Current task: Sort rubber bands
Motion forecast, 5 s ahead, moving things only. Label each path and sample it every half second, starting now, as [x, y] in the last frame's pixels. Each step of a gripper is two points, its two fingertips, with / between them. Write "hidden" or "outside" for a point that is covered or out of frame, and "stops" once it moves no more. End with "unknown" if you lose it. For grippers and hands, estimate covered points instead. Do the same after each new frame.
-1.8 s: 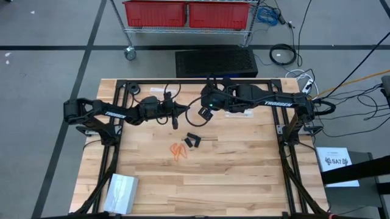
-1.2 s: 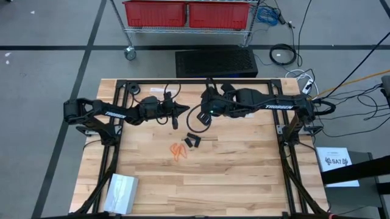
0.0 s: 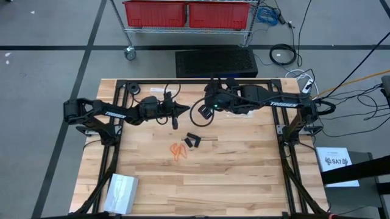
robot's right gripper: [208, 95]/[208, 95] [207, 96]/[207, 96] [206, 99]/[206, 99] [206, 103]/[206, 103] [210, 98]/[210, 98] [211, 96]/[211, 96] [210, 101]/[210, 101] [203, 109]/[203, 109] [200, 110]/[200, 110] [199, 110]/[199, 110] [198, 114]/[200, 109]

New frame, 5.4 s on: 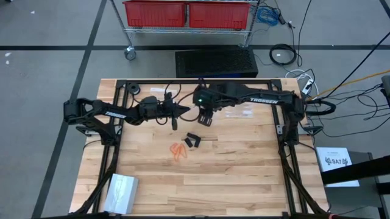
clear zip bag with yellow rubber bands: [199, 111] [199, 111] [196, 108] [194, 102] [201, 115] [204, 117] [203, 117] [202, 115] [200, 115] [200, 120] [201, 120]
robot's left gripper: [190, 109]/[190, 109] [190, 109]/[190, 109] [184, 101]/[184, 101] [184, 99]/[184, 99] [202, 122]/[202, 124] [199, 114]/[200, 119] [194, 109]/[193, 112] [192, 104]/[191, 107] [192, 104]/[191, 107] [197, 107]/[197, 112] [197, 111]/[197, 112]
robot's right gripper: [202, 110]/[204, 104] [220, 120]/[220, 119] [223, 127]/[223, 127] [221, 125]/[221, 125] [222, 129]/[222, 129] [209, 125]/[214, 122] [206, 116]/[211, 115] [203, 111]/[203, 111] [206, 110]/[206, 110] [207, 114]/[207, 114] [207, 115]/[207, 115]

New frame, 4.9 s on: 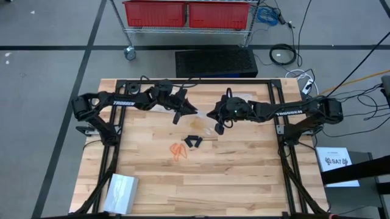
robot's right gripper: [207, 115]/[207, 115] [209, 114]/[209, 114] [203, 113]/[205, 109] [198, 112]/[198, 110] [199, 113]/[200, 112] [200, 113]/[200, 112] [200, 114]/[201, 110] [200, 112]/[200, 110] [200, 114]/[200, 111] stops

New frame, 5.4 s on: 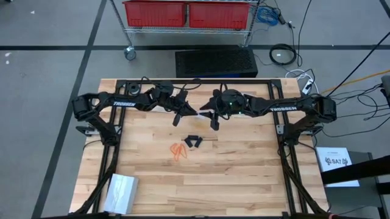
clear zip bag with yellow rubber bands: [201, 120] [201, 120] [200, 122] [200, 123] [200, 122] [200, 119] [198, 108] [196, 98] stops
empty clear zip bag: [239, 105] [239, 105] [239, 105] [239, 105] [239, 105] [239, 105] [239, 105] [239, 105] [239, 105] [237, 106] [228, 112]
robot's left gripper: [197, 114]/[197, 114] [197, 114]/[197, 114] [197, 113]/[197, 113] [197, 110]/[197, 110] [197, 107]/[197, 107] [196, 105]/[196, 105] [186, 89]/[186, 89] [186, 86]/[189, 90] [189, 87]/[192, 92] [193, 91]/[195, 97] [200, 104]/[200, 112]
robot's right gripper: [199, 113]/[200, 109] [198, 114]/[198, 112] [200, 113]/[200, 113] [209, 119]/[209, 119] [216, 123]/[216, 123] [222, 120]/[222, 119] [225, 113]/[226, 110] [233, 117]/[234, 112] [232, 118]/[234, 112] [232, 117]/[232, 117] [225, 120]/[225, 120]

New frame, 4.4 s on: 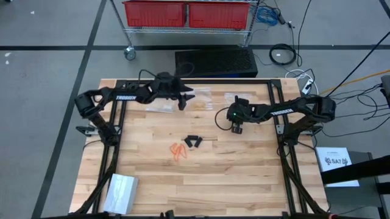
empty clear zip bag: [239, 105] [229, 110] [220, 116] [216, 117] stops
robot's left gripper: [193, 91]/[195, 96] [198, 101]/[198, 108] [206, 111]/[205, 119] [207, 114]/[206, 122] [209, 115]/[209, 121] [210, 115]/[210, 117] [210, 116]/[210, 116] [210, 114]/[210, 114] [208, 108]/[208, 108] [208, 117]/[207, 121] [209, 116]/[208, 122]
robot's right gripper: [232, 117]/[233, 116] [227, 120]/[227, 120] [220, 121]/[220, 121] [218, 121]/[218, 121] [218, 121]/[218, 121] [218, 121]/[218, 121] [217, 116]/[217, 113] [211, 118]/[212, 114] [215, 119]/[215, 119] stops

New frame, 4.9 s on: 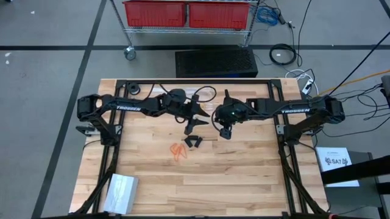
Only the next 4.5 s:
robot's left gripper: [209, 116]/[208, 123] [210, 119]/[210, 122] [211, 118]/[211, 119] [211, 117]/[211, 117] [211, 114]/[211, 114] [209, 108]/[209, 108] [204, 103]/[204, 103] [203, 107]/[203, 107] stops
robot's right gripper: [214, 121]/[214, 121] [213, 121]/[213, 121] [216, 121]/[217, 119] [212, 120]/[213, 116] [213, 118]/[213, 117] [218, 123]/[219, 123] [226, 128]/[226, 127] [223, 124]/[225, 118] [216, 115]/[216, 114] [212, 116]/[212, 116]

